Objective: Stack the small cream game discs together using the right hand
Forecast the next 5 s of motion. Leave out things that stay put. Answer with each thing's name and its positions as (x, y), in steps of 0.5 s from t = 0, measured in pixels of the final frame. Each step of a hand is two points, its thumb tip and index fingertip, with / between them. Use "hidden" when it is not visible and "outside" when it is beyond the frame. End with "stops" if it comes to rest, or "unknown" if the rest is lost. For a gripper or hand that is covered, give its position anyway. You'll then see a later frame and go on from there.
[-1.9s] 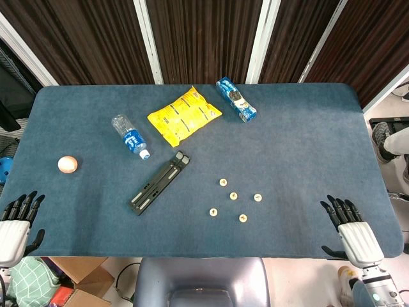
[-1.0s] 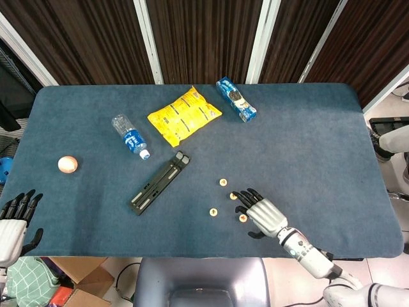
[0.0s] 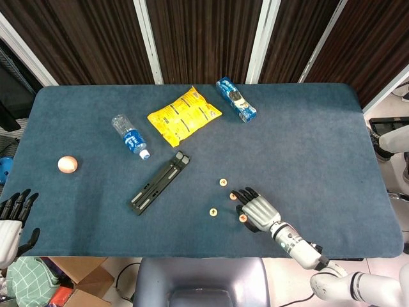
cream game disc: (243, 218) (244, 216) (249, 204) (261, 195) stops
cream game disc: (213, 212) (213, 212) (213, 212) (213, 212) (213, 212) (213, 212) (213, 212) (213, 212) (213, 212) (214, 210) (224, 201)
right robot hand: (244, 222)/(240, 214) (245, 220)/(241, 212) (251, 208)/(247, 200) (263, 199)/(260, 192) (262, 200)/(259, 192) (260, 201)/(256, 191) (248, 209)/(239, 189) (218, 219)/(207, 203) (216, 219)/(210, 208) (215, 215)/(212, 207) (225, 206)/(221, 197)

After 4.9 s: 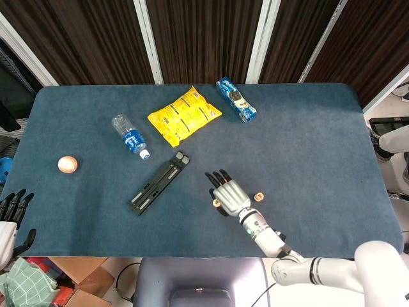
cream game disc: (217, 203) (253, 195) (260, 194) (260, 194) hidden hidden hidden hidden (260, 194) stops
cream game disc: hidden (233, 196) (233, 196) (233, 196) (233, 196) (233, 196) (233, 196) (236, 191) (258, 192) (262, 193) (262, 192)
right robot hand: (217, 207)/(214, 199) (253, 200)/(251, 191) (261, 199)/(258, 190) (260, 199)/(257, 188) (250, 197)/(244, 184) (236, 200)/(233, 191) (235, 201)/(231, 192) (236, 196)/(235, 187) (259, 197)/(257, 188) (263, 198)/(260, 189) (263, 198)/(257, 182)

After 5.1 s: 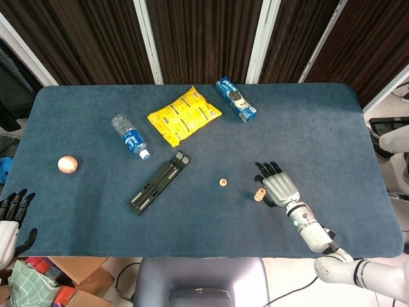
right robot hand: (263, 198)/(256, 180) (272, 199)/(263, 179) (273, 203)/(265, 185) (269, 205)/(262, 188) (267, 206)/(259, 190) (266, 207)/(258, 192) (248, 200)/(240, 177) (233, 195)/(228, 178) (226, 189)/(224, 176) (222, 185)/(221, 175) (222, 188)/(222, 180)

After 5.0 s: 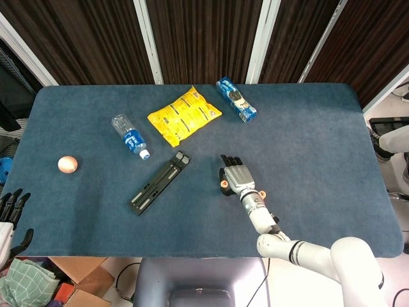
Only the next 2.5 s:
cream game disc: (262, 194) (262, 194) hidden hidden (269, 182) (269, 182)
cream game disc: (224, 184) (227, 185) (241, 196) (259, 220) stops
right robot hand: (222, 188)/(222, 180) (225, 189)/(224, 181) (240, 195)/(239, 187) (262, 199)/(260, 189) (272, 201)/(269, 183) (311, 219)/(311, 177)

